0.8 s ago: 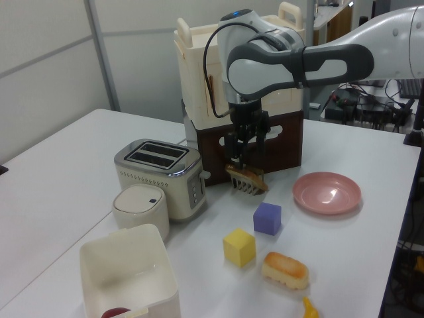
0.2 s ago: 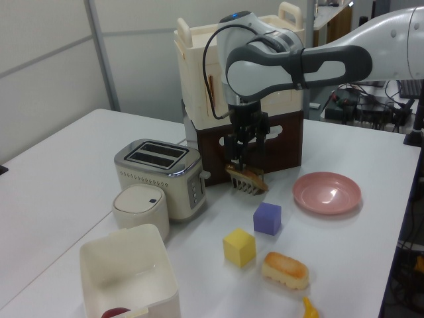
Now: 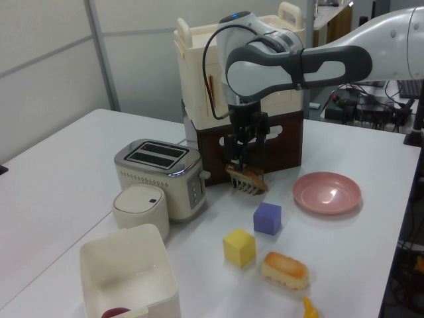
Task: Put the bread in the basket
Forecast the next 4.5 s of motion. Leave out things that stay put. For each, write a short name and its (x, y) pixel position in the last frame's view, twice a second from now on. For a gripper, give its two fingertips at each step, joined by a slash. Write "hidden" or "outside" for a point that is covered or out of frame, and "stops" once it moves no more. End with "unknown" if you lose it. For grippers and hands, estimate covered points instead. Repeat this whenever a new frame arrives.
toy bread loaf: (285, 270) (285, 270) (285, 270) (285, 270) (280, 270) (252, 250) (209, 291) hidden hidden hidden
gripper: (261, 153)/(241, 170) (270, 163)/(252, 181) (283, 202)/(271, 225) (286, 252)/(278, 279) (284, 268)/(278, 292) (261, 246)/(257, 253) (216, 295)/(212, 301) outside (215, 276)/(185, 310) (252, 175)/(227, 194)

